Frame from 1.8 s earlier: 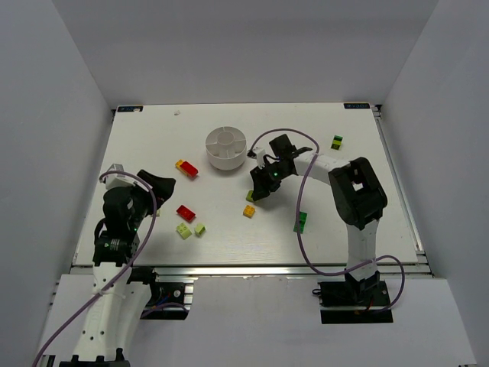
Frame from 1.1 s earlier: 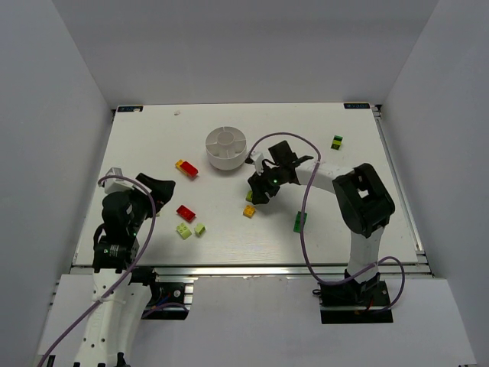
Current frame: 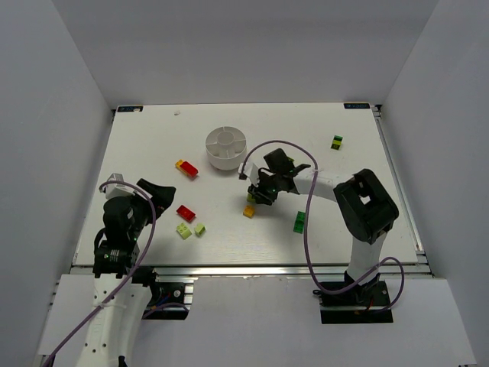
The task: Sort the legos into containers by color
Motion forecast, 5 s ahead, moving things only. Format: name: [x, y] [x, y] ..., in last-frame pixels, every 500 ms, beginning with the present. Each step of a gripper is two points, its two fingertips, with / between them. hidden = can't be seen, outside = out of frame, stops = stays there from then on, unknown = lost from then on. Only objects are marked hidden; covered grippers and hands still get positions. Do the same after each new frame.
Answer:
lime green lego brick: [251, 198] [243, 144] hidden hidden hidden hidden hidden hidden hidden hidden [235, 155]
robot's left gripper: [158, 202]/[173, 188] [159, 202]/[174, 188] [159, 203]/[174, 189] [159, 204]/[175, 190] [159, 204]/[175, 190] [159, 205]/[175, 191] [159, 204]/[174, 190] [159, 205]/[175, 191] [159, 205]/[175, 191] [170, 196]/[170, 196] [167, 200]/[177, 191]
robot's right gripper: [257, 201]/[259, 194] [250, 149]/[252, 140] [249, 146]/[250, 137] [248, 148]/[248, 139] [246, 144]/[245, 135] [248, 149]/[245, 141] [248, 150]/[244, 143] [248, 150]/[243, 141] [247, 149]/[243, 139] [261, 139]/[261, 138] [284, 165]/[301, 157]

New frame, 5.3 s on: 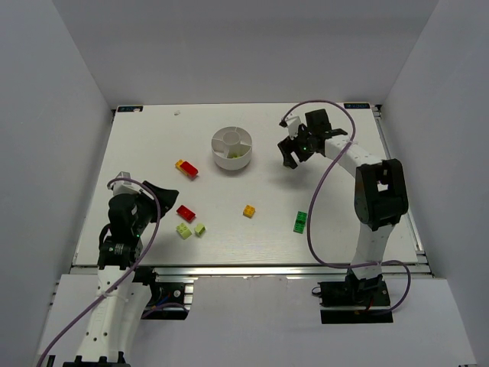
robot's right gripper: [285, 164]/[299, 152] [284, 164]/[294, 151] [284, 167]/[292, 156] [284, 164]/[290, 156] [284, 164]/[288, 159] [266, 161]/[270, 156] [240, 148]/[245, 143] [234, 148]/[239, 144] [234, 147]/[239, 142] [233, 148]/[240, 141] [234, 149]/[244, 138]

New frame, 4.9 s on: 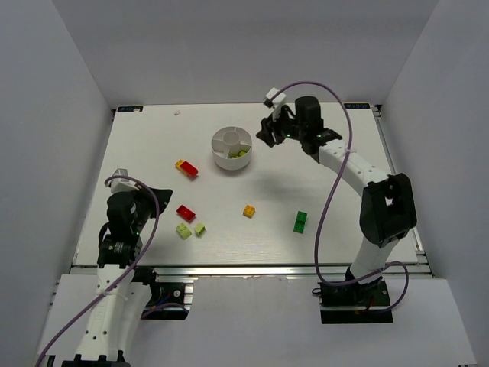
dark green lego brick: hidden hidden hidden hidden hidden hidden hidden [307, 135] [255, 181] [237, 189] [231, 194]
lime green lego brick: hidden hidden hidden hidden hidden hidden hidden [309, 138] [260, 185] [242, 191] [236, 197]
robot's left gripper: [170, 190]/[170, 190] [166, 192]/[177, 181] [166, 191]/[177, 181] [165, 191]/[177, 180] [166, 190]/[177, 179] [166, 189]/[177, 178] [169, 184]/[179, 174] [181, 177]/[190, 170] [194, 180]/[202, 174] [214, 192]/[225, 190] [209, 184]/[222, 187]
robot's right gripper: [256, 136]/[264, 127] [315, 146]/[331, 144] [331, 150]/[347, 151] [328, 145]/[341, 146] [328, 145]/[340, 147] [330, 144]/[340, 146] [331, 145]/[339, 147] [305, 142]/[310, 139] [259, 191]/[257, 182] [239, 197]/[236, 187] [237, 207]/[232, 201]

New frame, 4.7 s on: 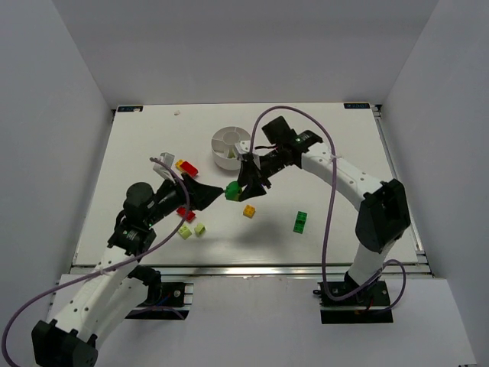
dark green lego brick: [232, 190] [230, 196] [227, 196] [226, 194] [225, 193] [217, 183] [209, 173] [207, 170] [207, 170] [209, 169] [213, 168]
lime green lego brick: [238, 193] [235, 199] [232, 199] [232, 199] [231, 199] [236, 180] [241, 160] [242, 153] [240, 152] [236, 152] [235, 151]
robot's left gripper: [209, 186]/[222, 188] [211, 184]/[224, 188] [215, 184]/[226, 189] [218, 186]/[228, 191] [223, 188]/[227, 190] [220, 190]/[225, 192] [208, 175]/[215, 177] [202, 169]/[209, 170] [203, 169]/[209, 170] [204, 169]/[211, 169] [206, 168]/[213, 168]
robot's right gripper: [237, 200]/[233, 191] [236, 206]/[231, 200] [232, 203]/[227, 198] [231, 200]/[225, 195] [230, 200]/[225, 195] [233, 206]/[227, 202] [247, 205]/[245, 199] [242, 160]/[248, 155] [238, 152]/[245, 149] stops

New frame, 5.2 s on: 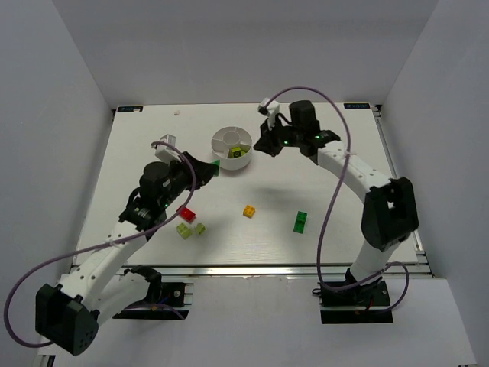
dark green lego brick: [215, 167] [219, 147] [220, 144] [221, 143] [222, 144] [222, 153] stops
robot's left gripper: [210, 167]/[216, 165] [213, 147]/[218, 141] [217, 143]/[221, 137] [217, 143]/[222, 137] [216, 145]/[222, 135] [213, 145]/[220, 134] [188, 146]/[193, 139] [159, 192]/[173, 175] [160, 203]/[174, 186] stops
robot's right gripper: [254, 147]/[254, 147] [269, 159]/[269, 159] [277, 156]/[277, 156] [278, 157]/[278, 157] [279, 158]/[279, 158] [279, 159]/[279, 159] [284, 171]/[294, 162] [300, 219]/[304, 199] [296, 220]/[298, 200] [296, 225]/[298, 207] [297, 219]/[298, 211]

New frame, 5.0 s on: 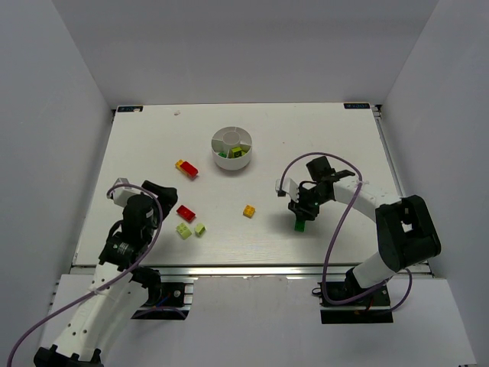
dark green lego brick: [301, 218] [282, 191] [246, 164] [235, 164] [229, 166] [231, 163] [228, 159] [226, 156] [228, 153] [241, 146] [246, 147]
dark green lego brick: [300, 225] [279, 199] [242, 174] [232, 176] [227, 179] [228, 176] [225, 174] [223, 171] [223, 168] [213, 154] [211, 134]
robot's left gripper: [160, 205]/[173, 189] [195, 193]/[206, 183] [222, 184]/[225, 179] [227, 178]/[225, 175] [230, 179]/[225, 173] [232, 179]/[226, 170] [233, 175]/[227, 166] [233, 170]/[228, 163] [232, 167]/[227, 162] [214, 162]/[210, 157] [217, 149]/[218, 143]
robot's right gripper: [297, 219]/[298, 212] [278, 192]/[279, 184] [245, 166]/[246, 157] [235, 167]/[236, 157] [228, 171]/[229, 160] [229, 168]/[230, 157] [226, 165]/[227, 155] [225, 160]/[228, 150] [227, 157]/[230, 148] [242, 145]/[246, 136] [244, 153]/[248, 145]

